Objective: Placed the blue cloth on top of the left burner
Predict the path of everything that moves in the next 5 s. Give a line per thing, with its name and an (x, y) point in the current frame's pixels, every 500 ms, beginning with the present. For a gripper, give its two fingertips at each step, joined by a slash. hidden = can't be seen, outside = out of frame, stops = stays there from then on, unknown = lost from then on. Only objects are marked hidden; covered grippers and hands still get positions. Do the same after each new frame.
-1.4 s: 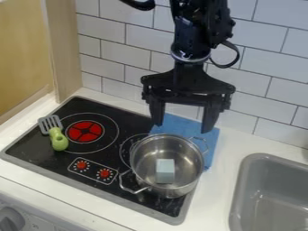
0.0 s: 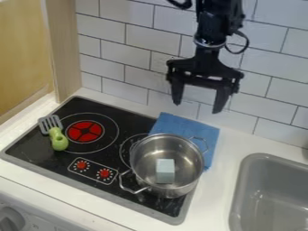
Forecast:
blue cloth: (181, 140) (181, 140) (181, 140) (179, 140) (176, 139) (162, 135) (138, 130) (115, 124) (88, 119) (84, 117) (83, 116)
steel pot: (166, 165) (166, 165) (166, 165) (166, 166) (164, 166) (158, 166) (154, 166) stops
pale blue cube: (165, 171) (165, 171) (165, 171) (165, 171) (163, 172) (159, 171) (155, 171) stops
green-handled spatula: (54, 133) (54, 133) (54, 133) (54, 133) (54, 133) (54, 133) (54, 133) (52, 133) (44, 133) (42, 133) (41, 134)
black robot gripper: (177, 105)/(216, 113) (171, 122)/(209, 131) (167, 133)/(204, 143) (165, 136)/(202, 144) (160, 136)/(197, 144) (147, 133)/(184, 140) (124, 130)/(160, 133) (99, 125)/(134, 126) (72, 120)/(107, 120) (67, 114)/(102, 114) (66, 113)/(101, 113)

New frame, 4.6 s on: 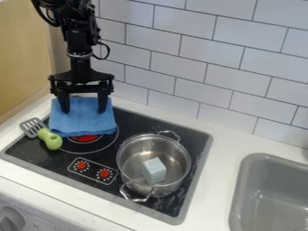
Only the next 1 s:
black robot gripper: (66, 113)/(101, 113) (65, 110)/(100, 110) (58, 93)/(96, 93)

